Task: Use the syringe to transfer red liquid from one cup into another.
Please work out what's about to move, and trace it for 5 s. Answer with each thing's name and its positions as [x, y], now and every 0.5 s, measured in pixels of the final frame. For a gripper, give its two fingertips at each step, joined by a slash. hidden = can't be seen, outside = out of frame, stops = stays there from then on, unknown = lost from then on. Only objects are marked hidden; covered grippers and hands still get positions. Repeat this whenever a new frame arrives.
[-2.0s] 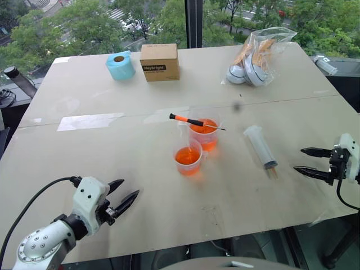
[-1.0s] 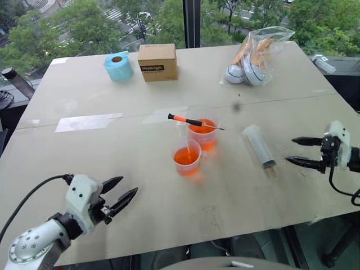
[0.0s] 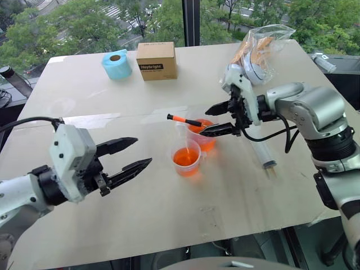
orange and black screwdriver: [195, 123] [192, 124] [196, 120] [257, 114] [294, 127] hidden hidden hidden [305, 131] hidden hidden
large clear plastic syringe: [261, 148] [261, 148] [261, 148] [261, 148] [261, 148] [261, 148] [262, 148] [258, 120] [234, 68] [209, 74] [204, 87]
left gripper: [138, 139]/[152, 159] [136, 140]/[151, 158] [136, 139]/[151, 156] [157, 118]/[171, 138] [176, 112]/[186, 133] [178, 120]/[186, 144] [184, 124]/[191, 149] [179, 116]/[188, 140] [154, 85]/[165, 109] [145, 64]/[158, 87] [168, 67]/[180, 88]
right gripper: [205, 113]/[199, 133] [197, 121]/[195, 130] [200, 120]/[200, 125] [258, 114]/[257, 118] [292, 121]/[290, 124] [258, 130]/[256, 133] [248, 131]/[244, 137] [246, 101]/[239, 109] [228, 44]/[218, 50] [215, 46]/[198, 55] [210, 63]/[193, 75]

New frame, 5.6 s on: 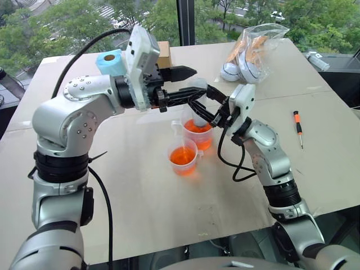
left gripper: [197, 72]/[207, 91] [196, 78]/[202, 87] [197, 80]/[202, 91] [197, 79]/[203, 91] [196, 76]/[204, 93] [195, 83]/[202, 100] [196, 84]/[202, 97] [197, 83]/[203, 96] [197, 80]/[203, 93] [197, 79]/[204, 92] [195, 77]/[202, 90]
right gripper: [203, 83]/[187, 101] [201, 85]/[183, 100] [199, 87]/[183, 103] [199, 88]/[183, 104] [197, 91]/[182, 107] [197, 90]/[183, 107] [198, 90]/[184, 106] [199, 88]/[184, 105] [199, 87]/[184, 103] stops

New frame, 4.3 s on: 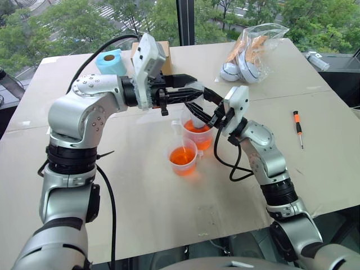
large clear plastic syringe: [196, 105] [196, 105] [194, 107] [193, 109] [192, 110] [193, 110] [193, 110] [194, 107] [195, 104] [196, 100] [196, 96]
left gripper: [197, 79]/[204, 92] [197, 79]/[204, 91] [192, 74]/[199, 88] [187, 70]/[194, 85] [186, 76]/[193, 91] [188, 84]/[195, 99] [191, 84]/[197, 100] [192, 83]/[198, 96] [193, 78]/[199, 90] [194, 71]/[201, 82] [193, 64]/[201, 75]
right gripper: [200, 86]/[184, 102] [200, 86]/[184, 101] [198, 88]/[182, 103] [196, 90]/[179, 105] [195, 91]/[180, 107] [196, 91]/[182, 108] [196, 91]/[181, 107] [197, 89]/[182, 105] [198, 86]/[183, 101] [200, 82]/[183, 96] [200, 78]/[183, 91]

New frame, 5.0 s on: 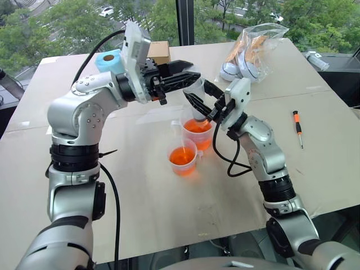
large clear plastic syringe: [196, 96] [195, 82] [218, 49] [215, 60] [200, 84] [183, 107] [179, 111] [175, 114] [175, 116] [179, 111] [183, 103]
left gripper: [193, 64]/[201, 75] [152, 7]/[171, 21] [118, 25]/[136, 31] [111, 75]/[130, 86] [120, 92]/[137, 108] [133, 96]/[145, 114] [146, 87]/[155, 100] [160, 79]/[164, 86] [168, 83]/[171, 88] [171, 96]/[174, 100] [154, 53]/[157, 60]
right gripper: [200, 78]/[183, 91] [202, 64]/[182, 74] [232, 26]/[208, 29] [228, 39]/[204, 44] [210, 64]/[186, 76] [190, 87]/[168, 106] [184, 91]/[163, 110] [178, 95]/[159, 114] [177, 96]/[159, 114] [182, 89]/[166, 105] [191, 78]/[170, 92]

